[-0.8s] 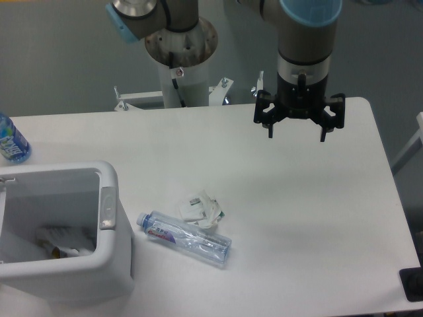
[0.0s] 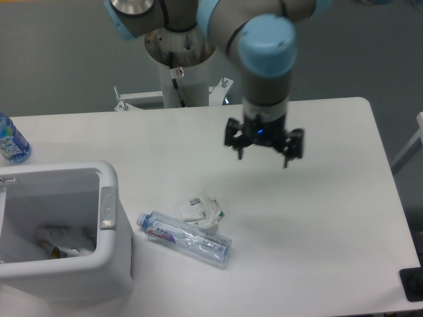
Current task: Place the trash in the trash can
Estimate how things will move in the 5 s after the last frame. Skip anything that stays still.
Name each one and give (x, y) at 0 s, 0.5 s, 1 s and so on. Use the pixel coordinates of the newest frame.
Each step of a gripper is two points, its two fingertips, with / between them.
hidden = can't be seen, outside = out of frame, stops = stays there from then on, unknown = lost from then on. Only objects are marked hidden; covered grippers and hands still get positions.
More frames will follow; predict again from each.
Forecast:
crumpled white wrapper: (201, 210) (201, 210) (201, 210) (201, 210) (202, 211) (196, 210) (183, 201) (170, 192) (114, 192) (79, 221) (82, 236)
gripper: (285, 161)/(243, 154) (229, 191)/(194, 180) (211, 198)/(179, 185) (212, 201)/(180, 188) (211, 200)/(189, 193) (204, 197)/(202, 196) (228, 180)/(228, 180) (218, 174)/(218, 174) (129, 165)/(129, 165) (100, 185)/(45, 169) (160, 186)/(106, 182)

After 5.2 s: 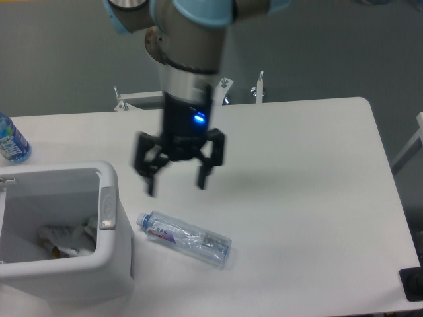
clear plastic bottle: (186, 239) (186, 239) (186, 239) (187, 236) (188, 230) (190, 225) (191, 223) (202, 223) (202, 216) (197, 206) (149, 208)
gripper: (196, 186)/(149, 191) (241, 203)/(210, 222) (242, 221)/(216, 241) (241, 234)/(215, 255) (230, 237)/(204, 258) (224, 242)/(205, 256) (223, 243)/(206, 256) (225, 242)/(208, 255) (291, 242)/(273, 256) (290, 226)/(260, 235) (188, 209)/(145, 210)

